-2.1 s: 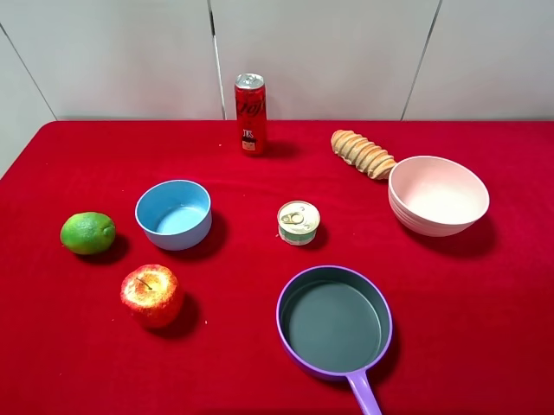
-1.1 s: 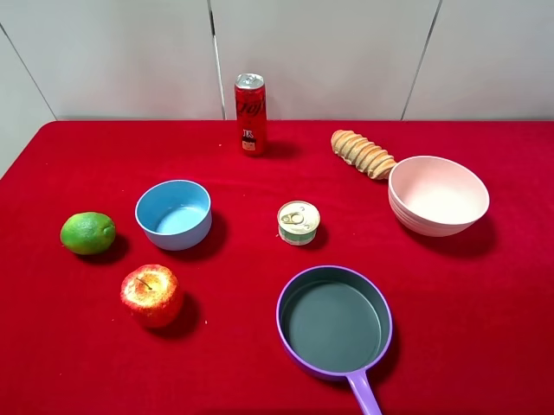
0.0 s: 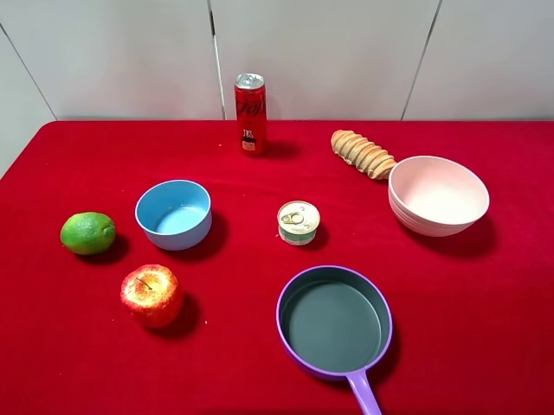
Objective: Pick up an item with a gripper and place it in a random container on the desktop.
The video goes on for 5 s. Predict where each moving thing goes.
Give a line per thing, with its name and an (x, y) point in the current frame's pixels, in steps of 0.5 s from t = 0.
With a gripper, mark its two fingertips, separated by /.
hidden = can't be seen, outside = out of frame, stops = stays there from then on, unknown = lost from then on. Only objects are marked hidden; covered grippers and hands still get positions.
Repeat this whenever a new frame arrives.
black robot gripper: outside outside outside outside outside (483, 189)/(481, 175) (417, 178)/(416, 162) (370, 172)/(377, 158) (347, 179)/(354, 165) (330, 200)/(335, 179) (308, 218)/(314, 193)

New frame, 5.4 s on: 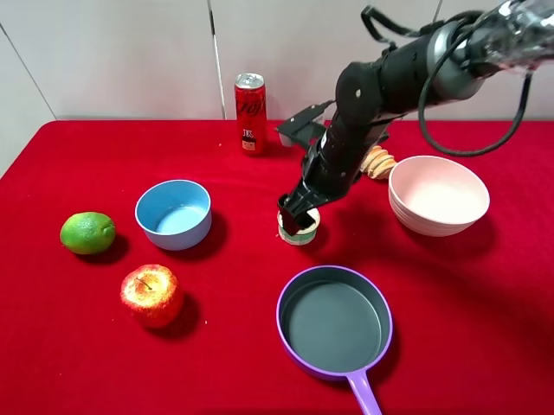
small tin can with gold pull-tab lid: (299, 223) (299, 223) (299, 223) (301, 222) (304, 219) (305, 219) (305, 219) (305, 205) (271, 183) (211, 163) (168, 166)
black robot gripper: (292, 232)/(299, 203) (288, 238)/(299, 210) (287, 241)/(301, 212) (288, 240)/(303, 212) (291, 238)/(305, 212) (292, 237)/(306, 212) (292, 237)/(306, 212) (290, 223)/(305, 198) (255, 203)/(272, 177) (193, 184)/(214, 157) (150, 187)/(173, 160)

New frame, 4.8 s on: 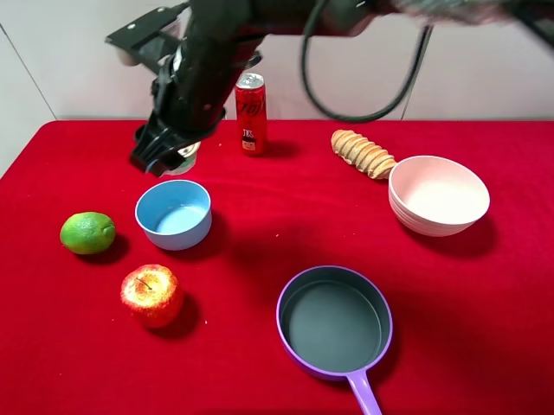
small tin can with gold pull-tab lid: (177, 152) (164, 181) (170, 200) (173, 210) (172, 210) (173, 211) (175, 213) stops
black robot gripper: (158, 174)/(180, 147) (148, 201)/(170, 175) (159, 219)/(176, 194) (164, 229)/(179, 205) (164, 229)/(178, 205) (163, 231)/(180, 203) (163, 231)/(181, 201) (164, 226)/(177, 195) (162, 216)/(172, 187) (174, 214)/(178, 181) (211, 204)/(204, 171)

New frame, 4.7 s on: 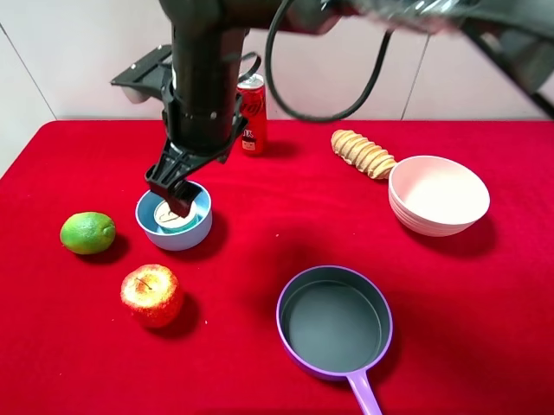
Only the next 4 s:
black robot gripper: (182, 214)/(183, 180) (227, 198)/(216, 166) (319, 206)/(309, 173) (440, 237)/(439, 209) (515, 261)/(512, 245) (549, 262)/(546, 246) outside outside outside

